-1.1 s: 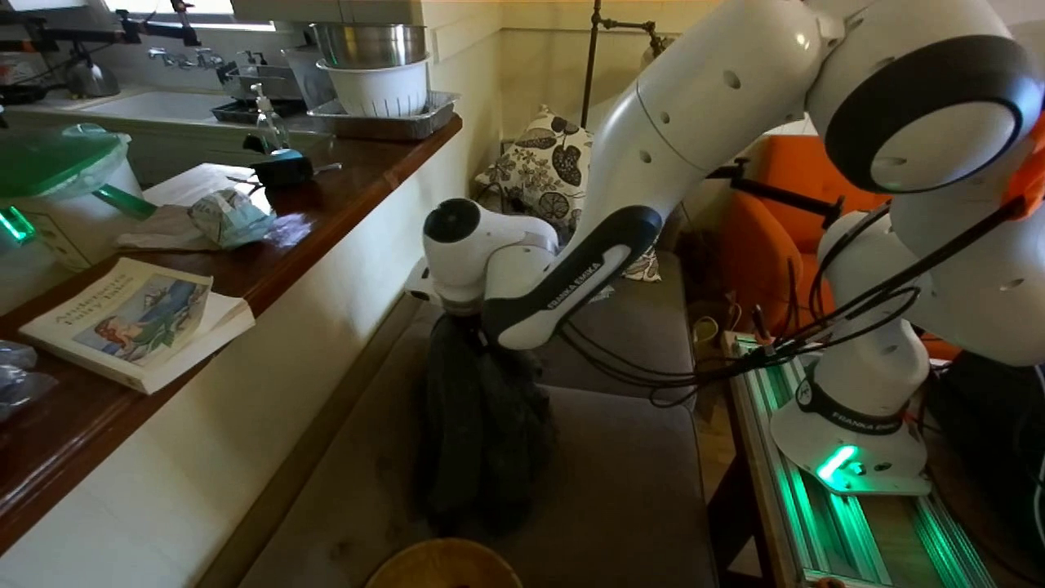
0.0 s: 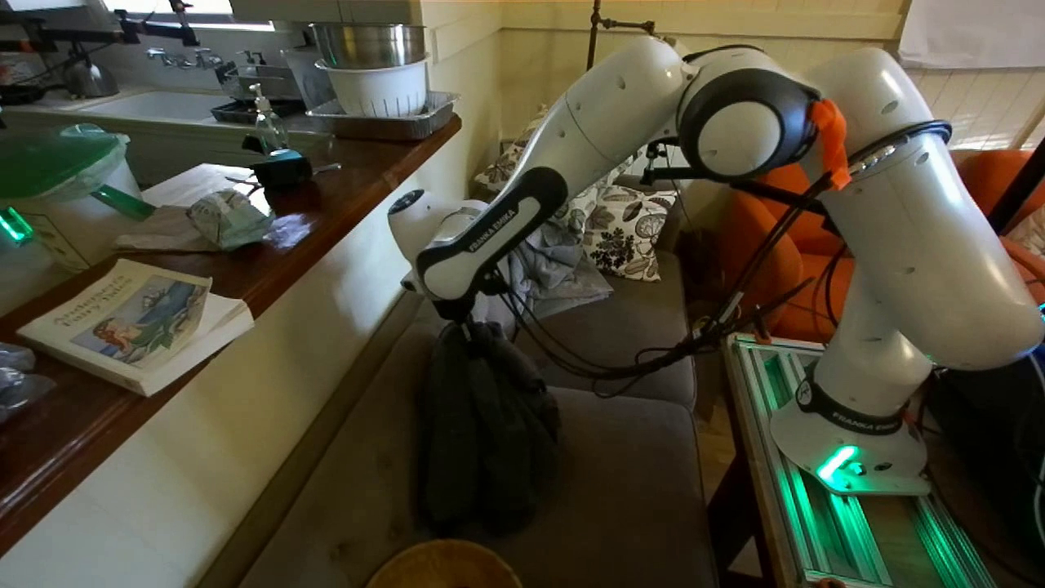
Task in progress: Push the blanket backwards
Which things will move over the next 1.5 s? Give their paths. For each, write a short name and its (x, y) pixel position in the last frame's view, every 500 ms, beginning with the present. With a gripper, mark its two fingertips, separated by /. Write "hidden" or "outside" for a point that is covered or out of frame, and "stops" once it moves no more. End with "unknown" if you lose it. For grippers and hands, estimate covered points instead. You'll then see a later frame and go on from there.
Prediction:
gripper: (480, 349)/(480, 349) (472, 374)/(472, 374) (472, 389)/(472, 391) (486, 353)/(480, 367)

